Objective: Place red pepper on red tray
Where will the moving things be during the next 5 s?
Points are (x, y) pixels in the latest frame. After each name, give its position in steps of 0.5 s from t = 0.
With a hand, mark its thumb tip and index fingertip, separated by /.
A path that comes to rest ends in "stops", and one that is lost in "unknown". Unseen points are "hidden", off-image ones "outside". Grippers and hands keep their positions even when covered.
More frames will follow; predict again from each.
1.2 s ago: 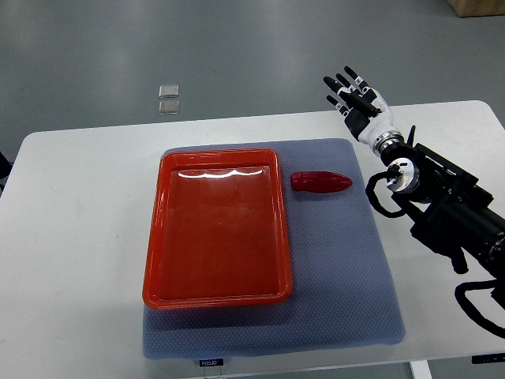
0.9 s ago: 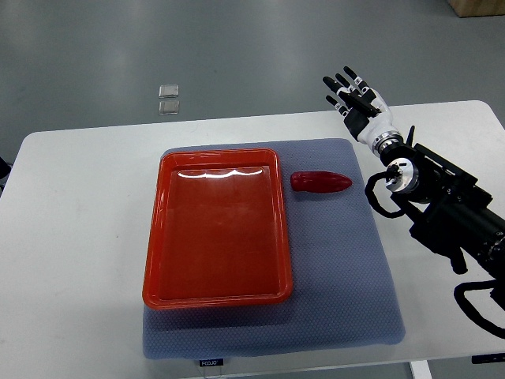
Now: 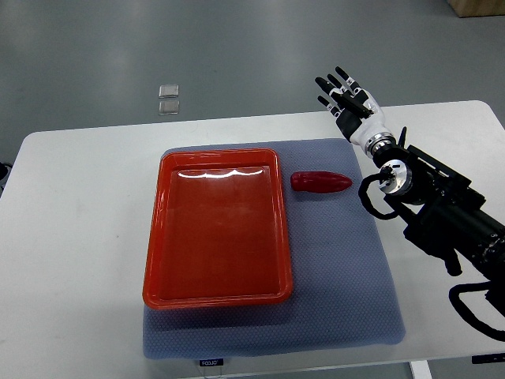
red pepper: (320, 182) (320, 182) (320, 182) (320, 182) (320, 182) (320, 183) (320, 186) (318, 185) (300, 150) (250, 143) (213, 191)
black and white robot hand: (333, 94)/(338, 69) (341, 84)/(345, 56) (305, 90)/(320, 49) (316, 135)/(308, 97) (327, 180)/(297, 146) (329, 198)/(296, 169) (326, 200)/(302, 176) (326, 195)/(305, 177) (309, 160)/(288, 142) (261, 152)/(238, 133) (224, 199)/(201, 182)

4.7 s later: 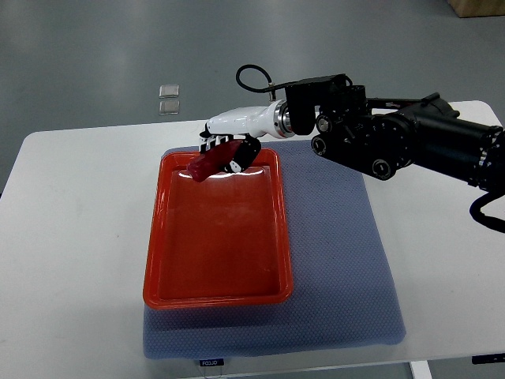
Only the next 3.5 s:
red pepper: (213, 160) (212, 211) (219, 221) stops
black and white robot hand: (226, 169)/(201, 151) (223, 219)/(200, 202) (231, 228)/(192, 198) (228, 198)/(192, 163) (239, 111)/(238, 72) (271, 64)/(285, 29) (324, 82)/(328, 55) (342, 98)/(348, 71)

